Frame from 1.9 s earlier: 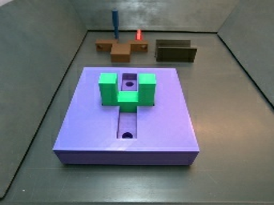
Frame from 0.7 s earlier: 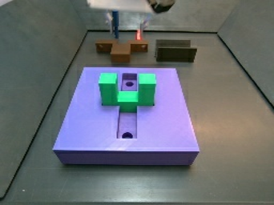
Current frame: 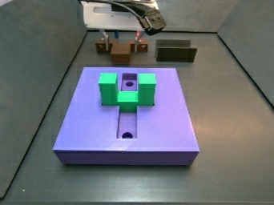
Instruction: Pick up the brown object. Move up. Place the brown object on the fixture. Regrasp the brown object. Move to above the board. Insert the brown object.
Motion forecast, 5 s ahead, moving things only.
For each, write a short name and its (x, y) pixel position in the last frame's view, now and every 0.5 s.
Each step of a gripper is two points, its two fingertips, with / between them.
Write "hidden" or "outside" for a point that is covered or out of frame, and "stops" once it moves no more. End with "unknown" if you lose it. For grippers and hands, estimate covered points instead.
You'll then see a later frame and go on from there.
brown T-shaped block: (121, 50) (121, 50) (121, 50) (121, 50) (120, 50) (119, 51) (120, 42) (120, 37) (124, 37) (140, 30) (155, 25)
gripper: (134, 50)/(109, 49) (133, 54)/(108, 53) (132, 56)/(107, 55) (125, 58)/(114, 57) (125, 58)/(114, 58) (124, 58)/(113, 58) (125, 58)/(114, 58) (125, 43)/(113, 43) (129, 45)/(117, 44) (145, 35)/(132, 35) (162, 25)/(149, 27)

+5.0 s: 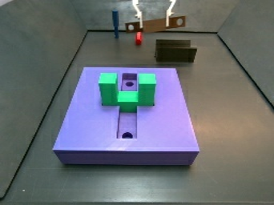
brown T-shaped block: (155, 25) (166, 27) (167, 36) (174, 35) (181, 35) (178, 39) (176, 42) (174, 44) stops
gripper: (162, 25)/(149, 27) (173, 24)/(160, 25) (175, 34)/(162, 33) (184, 28)/(171, 27) (190, 30)/(177, 30) (186, 34)/(174, 34) (184, 37)/(171, 37) (190, 40)/(162, 40) (196, 23)/(166, 25) (203, 13)/(170, 16) (207, 13)/(174, 12)

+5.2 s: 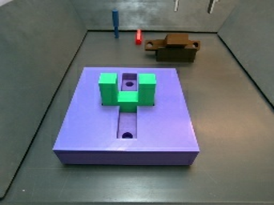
brown T-shaped block: (174, 44) (174, 44) (174, 44) (174, 44) (174, 44) (174, 44) (174, 44) (173, 43) (171, 42) (172, 32) (173, 18)
gripper: (209, 11)/(176, 10) (208, 12)/(177, 10) (205, 16)/(174, 14) (197, 19)/(167, 18) (190, 29)/(162, 27) (189, 37)/(161, 35) (187, 40)/(160, 38) (180, 42)/(164, 41) (178, 40)/(166, 40) stops

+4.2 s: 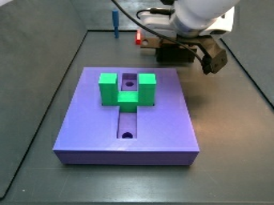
brown T-shaped block: (171, 41) (172, 27) (174, 12) (175, 0) hidden hidden hidden hidden hidden (140, 9) (139, 24)
gripper: (177, 42)/(165, 41) (176, 42)/(164, 41) (179, 33)/(166, 32) outside outside outside outside outside outside outside outside

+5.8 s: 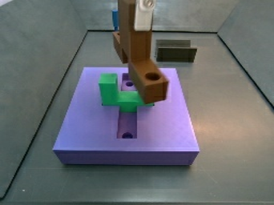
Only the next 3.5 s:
brown T-shaped block: (137, 48) (129, 68) (125, 81) (127, 91) (128, 94) (129, 97) (127, 97) (129, 100)
gripper: (138, 23)/(131, 16) (130, 41)/(131, 31) (126, 57)/(129, 46) (127, 70)/(130, 59) (126, 75)/(129, 63) (131, 75)/(133, 63) (125, 76)/(127, 64) (131, 78)/(131, 66)

